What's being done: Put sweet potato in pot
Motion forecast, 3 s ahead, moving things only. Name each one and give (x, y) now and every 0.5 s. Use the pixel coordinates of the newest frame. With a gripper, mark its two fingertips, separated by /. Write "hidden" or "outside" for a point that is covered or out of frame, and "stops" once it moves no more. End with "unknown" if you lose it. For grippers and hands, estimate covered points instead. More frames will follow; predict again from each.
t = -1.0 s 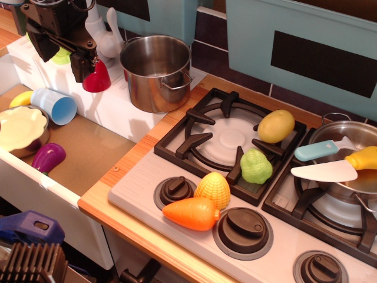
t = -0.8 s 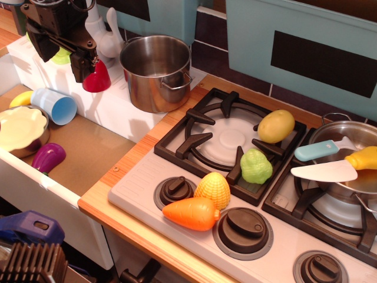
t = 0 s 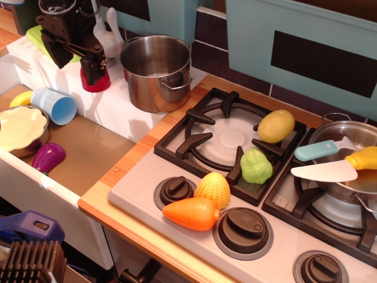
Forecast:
red toy sweet potato half: (96, 75) (96, 75) (96, 75) (93, 71) (84, 69) (88, 46) (116, 29)
black robot gripper: (61, 68)/(91, 85) (67, 71)/(96, 87) (74, 81)/(101, 96) (75, 79)/(98, 92) (65, 76)/(90, 89) (68, 52)/(97, 67) (97, 34)/(127, 50)

